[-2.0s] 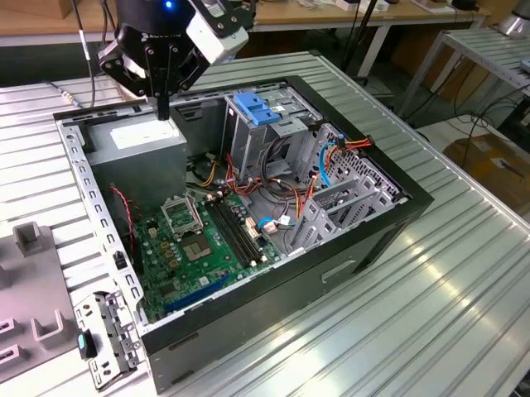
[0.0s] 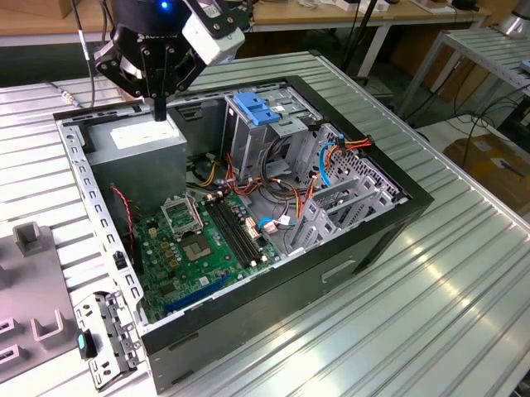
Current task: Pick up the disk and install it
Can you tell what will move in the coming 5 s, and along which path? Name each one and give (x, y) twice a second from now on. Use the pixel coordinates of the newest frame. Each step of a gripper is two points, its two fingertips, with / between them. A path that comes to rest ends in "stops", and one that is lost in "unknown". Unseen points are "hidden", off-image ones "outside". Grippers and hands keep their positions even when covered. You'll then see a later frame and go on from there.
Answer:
gripper: (163, 120)/(162, 120) (161, 120)/(161, 120) (160, 121)/(160, 121) (159, 121)/(158, 121) (157, 122)/(157, 122) (156, 122)/(155, 122) (154, 123)/(153, 123) (152, 123)/(151, 123) (150, 124)/(149, 124) stops

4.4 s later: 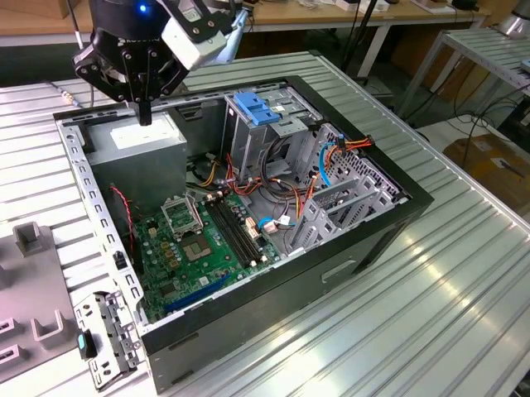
gripper: (148, 124)/(148, 125) (147, 125)/(146, 125) (143, 126)/(143, 126) (141, 127)/(140, 127) (138, 128)/(138, 128) (135, 128)/(135, 129) (132, 130)/(131, 130) (129, 130)/(129, 131) (126, 131)/(126, 131) (124, 132)/(123, 132) (121, 133)/(120, 133)

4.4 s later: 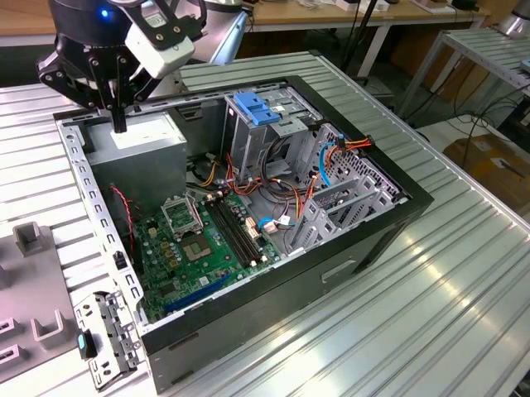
gripper: (124, 132)/(124, 132) (121, 133)/(121, 133) (118, 134)/(118, 134) (113, 134)/(113, 135) (110, 135)/(110, 135) (107, 136)/(107, 136) (103, 137)/(103, 137) (100, 137)/(100, 138) (96, 139)/(95, 139) (93, 139)/(92, 139) (88, 140)/(88, 141)

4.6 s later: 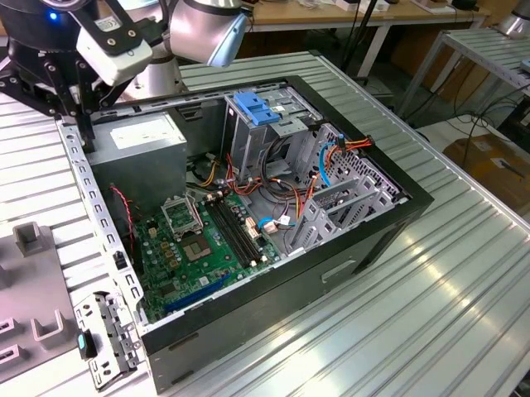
gripper: (92, 139)/(91, 140) (88, 141)/(87, 141) (84, 142)/(83, 142) (80, 143)/(79, 143) (76, 144)/(76, 144) (72, 145)/(71, 145) (67, 146)/(67, 146) (64, 147)/(63, 147) (60, 147)/(60, 148) (57, 148)/(56, 148) (53, 149)/(52, 149)

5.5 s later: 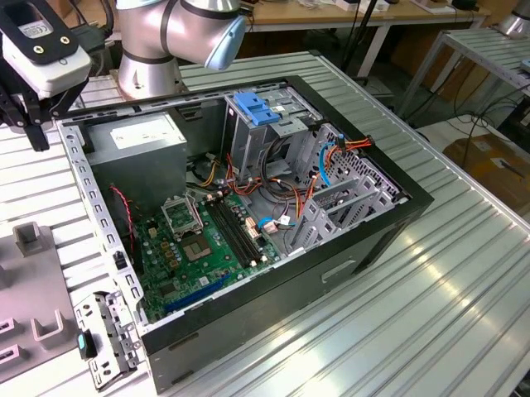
gripper: (48, 151)/(47, 151) (45, 151)/(44, 152) (41, 152)/(41, 152) (37, 153)/(37, 153) (33, 154)/(32, 155) (29, 155)/(28, 156) (25, 156)/(24, 157) (21, 157)/(20, 158) (17, 159)/(16, 159) (11, 160)/(11, 160) (5, 161)/(5, 161)

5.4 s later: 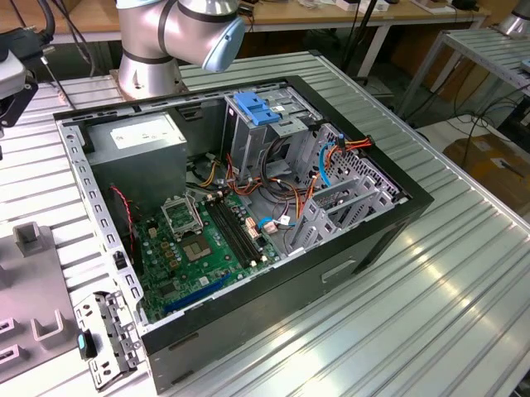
gripper: (1, 162)/(0, 162) (0, 162)/outside (0, 162)/outside outside outside outside outside outside outside outside outside

